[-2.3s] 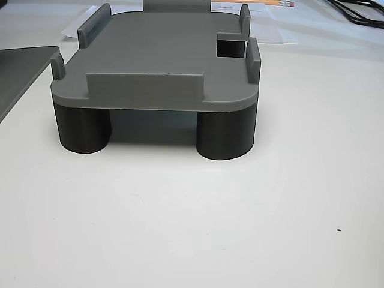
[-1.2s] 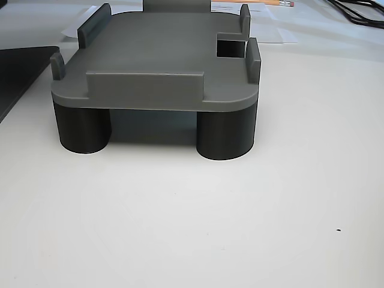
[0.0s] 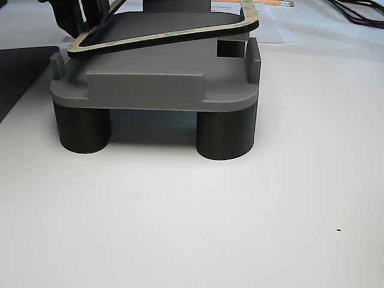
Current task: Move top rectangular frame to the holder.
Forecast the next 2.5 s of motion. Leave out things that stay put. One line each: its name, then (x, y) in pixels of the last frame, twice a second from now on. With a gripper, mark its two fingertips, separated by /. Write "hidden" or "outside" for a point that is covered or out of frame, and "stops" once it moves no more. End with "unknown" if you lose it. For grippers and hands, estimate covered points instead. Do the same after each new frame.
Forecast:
black rectangular frame with tan adhesive backing: (171, 8) (164, 21) (162, 38) (162, 45) stops
black robot gripper: (79, 39)/(91, 32) (71, 50)/(84, 43) (55, 45)/(93, 36) outside outside outside

